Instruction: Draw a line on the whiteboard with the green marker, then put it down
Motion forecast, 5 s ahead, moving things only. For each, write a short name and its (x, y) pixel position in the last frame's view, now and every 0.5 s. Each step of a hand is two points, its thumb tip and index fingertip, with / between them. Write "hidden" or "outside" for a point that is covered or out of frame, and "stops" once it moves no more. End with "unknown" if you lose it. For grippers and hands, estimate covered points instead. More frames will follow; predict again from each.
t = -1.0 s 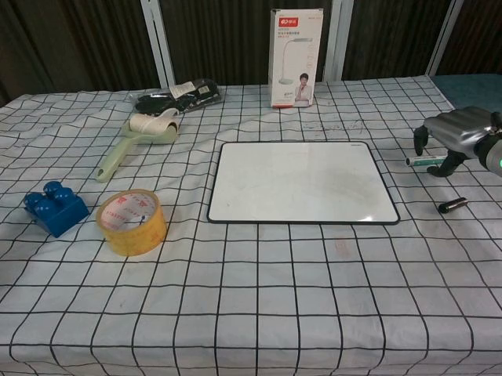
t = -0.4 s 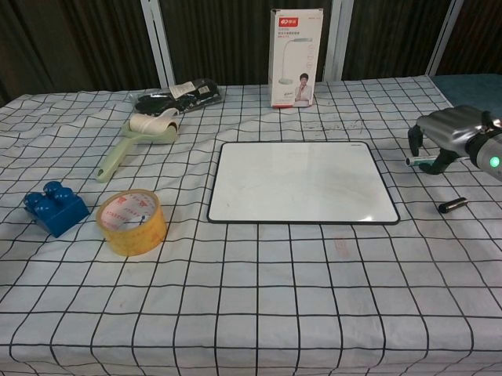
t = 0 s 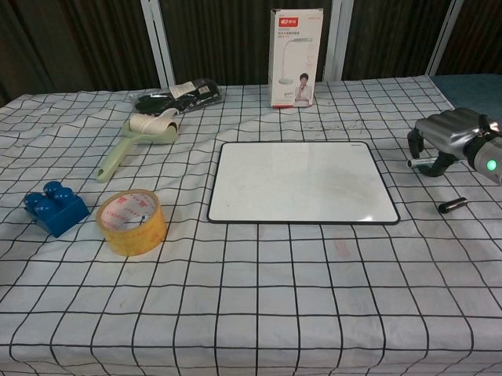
green marker: (439, 161) (439, 159) (438, 157) (398, 136) (311, 111) (278, 134) (295, 144) (327, 161) (330, 136) (316, 142) (307, 148)
right robot hand: (420, 169)/(416, 156) (420, 166)/(416, 154) (419, 164)/(415, 151) (380, 131)/(382, 119) (304, 96)/(310, 85) (271, 113)/(277, 106) (285, 126)/(289, 119) (313, 144)/(318, 136) (318, 117)/(322, 108) (302, 125)/(307, 117) (291, 132)/(296, 124)

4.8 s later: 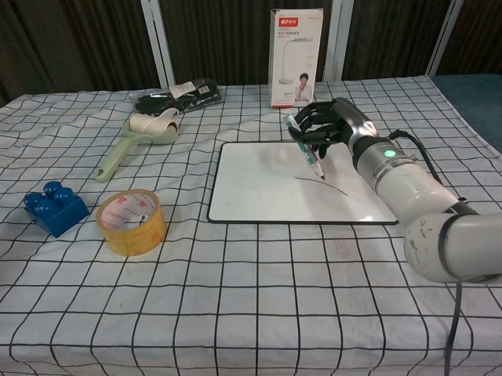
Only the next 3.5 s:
green marker: (306, 147) (307, 150) (318, 146) (339, 123) (395, 108) (456, 149) (466, 166) (464, 172)
right robot hand: (291, 131)/(296, 123) (291, 135)/(296, 126) (301, 133)/(306, 124) (321, 110)/(326, 102) (371, 106)/(372, 95) (435, 155)/(431, 143) (469, 156)/(457, 122) (489, 145)/(471, 89)

